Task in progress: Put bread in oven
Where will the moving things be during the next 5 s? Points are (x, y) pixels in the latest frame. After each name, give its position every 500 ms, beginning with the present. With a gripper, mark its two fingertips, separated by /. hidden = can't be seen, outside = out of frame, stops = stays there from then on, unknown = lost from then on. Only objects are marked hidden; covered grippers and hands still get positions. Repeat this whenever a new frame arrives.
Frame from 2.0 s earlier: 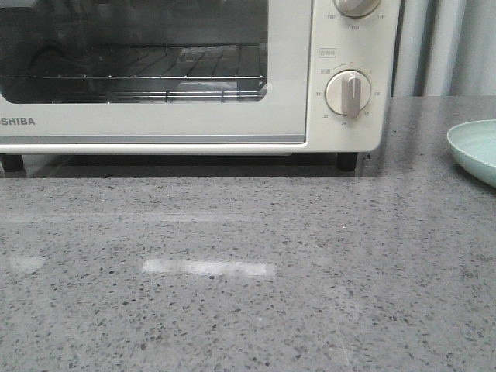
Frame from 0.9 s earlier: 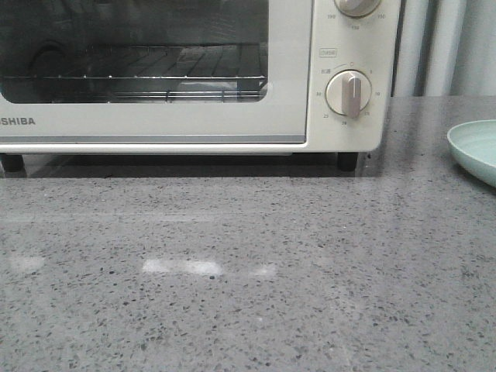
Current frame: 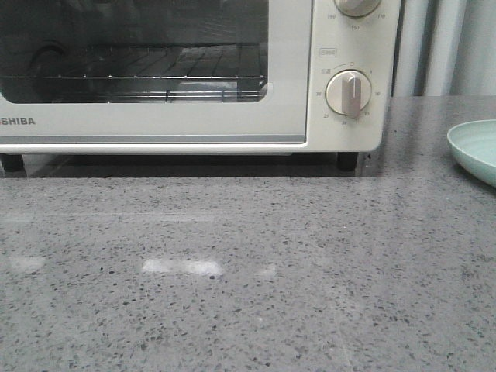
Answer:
oven door with glass window: (151, 70) (151, 70) (151, 70) (151, 70) (151, 71) (151, 71) (157, 163) (158, 201) stops

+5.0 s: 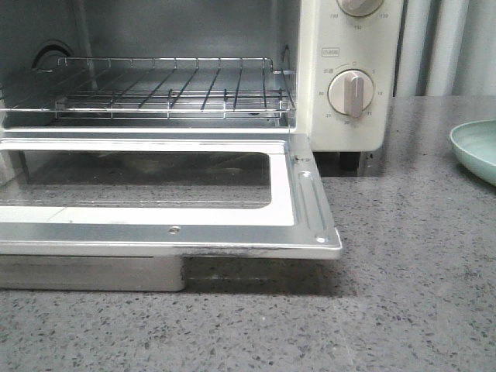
golden croissant bread: hidden hidden (490, 2) (444, 11) (343, 15) (179, 17) (166, 40) (166, 71) (168, 69) stops
black robot gripper: outside outside outside outside outside outside (127, 23)/(177, 28) (125, 62)/(175, 57) (128, 49)/(169, 58) outside outside

